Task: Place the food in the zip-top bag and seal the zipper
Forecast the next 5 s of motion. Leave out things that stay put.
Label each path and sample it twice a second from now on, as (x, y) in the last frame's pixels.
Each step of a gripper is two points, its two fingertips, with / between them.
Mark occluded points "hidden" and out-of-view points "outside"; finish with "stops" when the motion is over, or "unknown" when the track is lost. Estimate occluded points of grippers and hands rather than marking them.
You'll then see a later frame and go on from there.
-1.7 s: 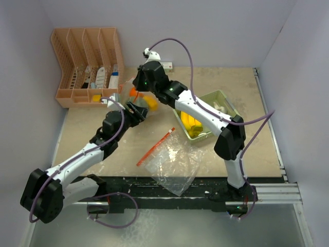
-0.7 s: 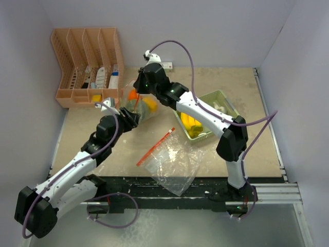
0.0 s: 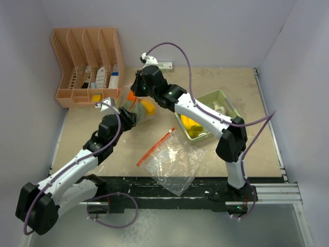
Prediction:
clear zip-top bag with white label: (136, 104) (134, 106) (132, 108) (135, 116) (139, 126) (138, 131) (135, 134) (135, 135) (136, 135) (135, 134) (135, 132)
round green melon: (135, 111) (134, 113) (132, 114) (134, 120) (137, 127) (136, 132) (133, 135) (133, 135) (133, 134) (133, 131) (133, 129)
yellow bell pepper: (148, 108) (147, 113) (146, 118) (140, 133) (135, 144) (132, 149) (131, 151) (131, 151) (131, 150) (130, 147) (129, 145)
orange fruit: (134, 97) (136, 100) (138, 104) (142, 119) (142, 131) (141, 138) (139, 141) (140, 141) (141, 140) (142, 138) (142, 137)
robot's left gripper: (129, 116)/(136, 113) (127, 113)/(130, 111) (127, 111)/(127, 111) (129, 113)/(130, 113) (132, 119)/(132, 120) (130, 129)/(131, 130) (123, 132)/(124, 133) (123, 133)/(124, 133) (123, 131)/(124, 132) (110, 124)/(117, 128) (110, 121)/(122, 129)
robot's right gripper: (131, 88)/(131, 88) (132, 92)/(132, 92) (133, 96)/(133, 96) (144, 106)/(153, 104) (157, 101)/(166, 97) (150, 126)/(156, 110) (138, 134)/(138, 116) (128, 137)/(125, 121) (122, 131)/(122, 131) (125, 120)/(125, 120) (125, 119)/(125, 119)

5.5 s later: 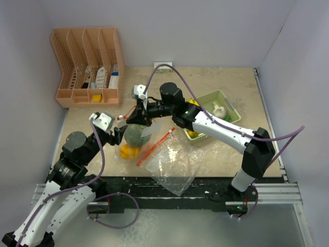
clear zip-top bag with white label: (136, 134) (137, 134) (138, 134) (137, 134) (138, 134) (139, 134) (138, 134) (137, 135) (135, 136) (126, 126) (141, 116)
round green melon: (136, 134) (137, 135) (138, 134) (137, 135) (137, 135) (137, 136) (137, 136) (136, 136) (135, 135) (127, 126) (144, 118)
yellow bell pepper: (129, 151) (129, 150) (129, 151) (128, 151) (128, 151) (128, 152) (128, 152) (128, 153) (127, 152) (114, 137) (134, 132)
orange fruit: (141, 146) (142, 146) (142, 145) (142, 146) (142, 146) (142, 146) (142, 146) (141, 146) (140, 146) (131, 135) (152, 133)
robot's left gripper: (115, 117)/(127, 124) (124, 120)/(126, 121) (126, 122)/(126, 122) (125, 123)/(125, 123) (126, 126)/(126, 126) (126, 126)/(126, 126) (125, 127)/(125, 127) (124, 126)/(124, 126) (121, 124)/(121, 124) (101, 116)/(101, 116) (80, 114)/(80, 114)
robot's right gripper: (126, 121)/(126, 121) (127, 123)/(127, 123) (130, 124)/(130, 123) (133, 123)/(133, 118) (125, 127)/(122, 119) (122, 127)/(120, 119) (121, 126)/(121, 125) (123, 124)/(122, 124) (126, 120)/(126, 119) (141, 108)/(141, 108) (155, 102)/(155, 101)

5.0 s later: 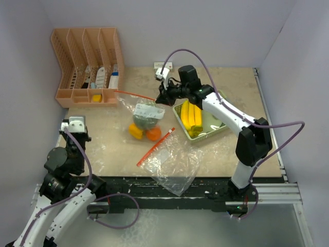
clear zip-top bag with white label: (142, 116) (145, 118) (152, 124) (153, 125) (154, 125) (145, 122) (141, 121) (128, 120) (99, 122) (71, 123) (71, 123)
round green melon: (145, 117) (147, 119) (152, 122) (153, 123) (152, 124) (144, 121) (139, 120) (127, 119) (103, 120) (79, 121) (79, 121)
yellow bell pepper: (136, 131) (138, 132) (145, 135) (147, 135) (146, 134) (136, 131) (131, 132) (124, 130) (108, 131) (93, 132) (92, 134)
orange fruit: (153, 133) (156, 133) (164, 133) (165, 133) (165, 134) (156, 131) (150, 129) (140, 125) (118, 123) (97, 121) hidden
robot's left gripper: (80, 114)/(80, 114) (117, 101)/(124, 107) (145, 105)/(148, 115) (145, 107)/(149, 120) (147, 115)/(147, 115) (140, 112)/(140, 112) (134, 110)/(134, 110) (125, 108)/(125, 108) (80, 107)/(101, 108) (96, 99)/(117, 102) (103, 102)/(123, 107)
robot's right gripper: (156, 101)/(156, 101) (155, 105)/(155, 105) (157, 109)/(157, 109) (157, 110)/(157, 109) (158, 112)/(158, 112) (158, 109)/(158, 109) (160, 106)/(160, 106) (161, 99)/(170, 85) (162, 99)/(177, 90) (149, 137)/(164, 131) (148, 141)/(162, 142)

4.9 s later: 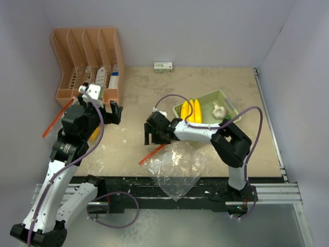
clear zip-top bag with red zipper: (174, 165) (174, 165) (174, 165) (173, 165) (172, 165) (172, 165) (172, 165) (174, 166) (175, 166) (167, 154) (162, 144)
yellow bell pepper: (93, 134) (92, 134) (91, 134) hidden hidden hidden (87, 128) (87, 128) (87, 128) (88, 128) (90, 127)
robot's left gripper: (102, 101)/(122, 106) (108, 104)/(126, 110) (109, 105)/(127, 112) (108, 106)/(126, 114) (108, 109)/(126, 116) (108, 111)/(127, 119) (114, 112)/(131, 121) (114, 115)/(130, 125) (114, 115)/(131, 125) (117, 116)/(132, 126) (136, 123)/(143, 134)
robot's right gripper: (146, 143)/(160, 143) (149, 142)/(164, 145) (152, 142)/(166, 147) (156, 145)/(163, 147) (158, 147)/(158, 147) (147, 133)/(160, 133) (146, 141)/(163, 142) (154, 152)/(172, 154) (164, 155)/(164, 155) (155, 135)/(155, 135) (156, 123)/(156, 123)

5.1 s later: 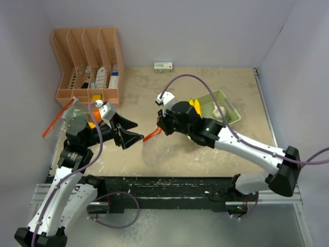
clear zip-top bag with red zipper: (161, 143) (158, 125) (154, 121) (152, 118) (151, 115) (149, 108) (152, 102) (153, 103) (152, 104) (146, 104) (134, 105)
robot's left gripper: (138, 124)/(144, 135) (144, 129)/(146, 137) (146, 125)/(148, 132) (147, 124)/(149, 128) (148, 125)/(148, 125) (130, 116)/(130, 116) (128, 108)/(136, 110) (141, 101)/(147, 104) (146, 107)/(151, 110) (132, 107)/(132, 107) (122, 108)/(122, 108)
robot's right gripper: (158, 123)/(158, 123) (154, 117)/(154, 117) (148, 121)/(148, 121) (144, 119)/(144, 119) (145, 118)/(145, 118) (170, 105)/(170, 105) (164, 102)/(164, 102) (156, 106)/(156, 106) (155, 106)/(155, 106) (173, 103)/(173, 103) (156, 112)/(168, 104)

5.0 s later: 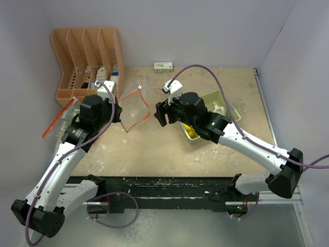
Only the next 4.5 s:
white garlic bulb: (220, 111) hidden (220, 111) (220, 111) (221, 112) hidden (165, 100) (139, 116) (135, 114) hidden
robot's left gripper: (121, 108)/(121, 108) (117, 111)/(117, 111) (124, 111)/(124, 111) (124, 112)/(124, 112) (124, 112)/(124, 112) (125, 113)/(125, 113) (127, 114)/(127, 114) stops
robot's right gripper: (155, 114)/(167, 104) (171, 102)/(189, 96) (205, 102)/(220, 107) (209, 106)/(221, 112) (215, 112)/(218, 114) (214, 105)/(214, 105) (165, 109)/(165, 109) (142, 121)/(142, 121) (136, 113)/(148, 106) (162, 104)/(180, 101)

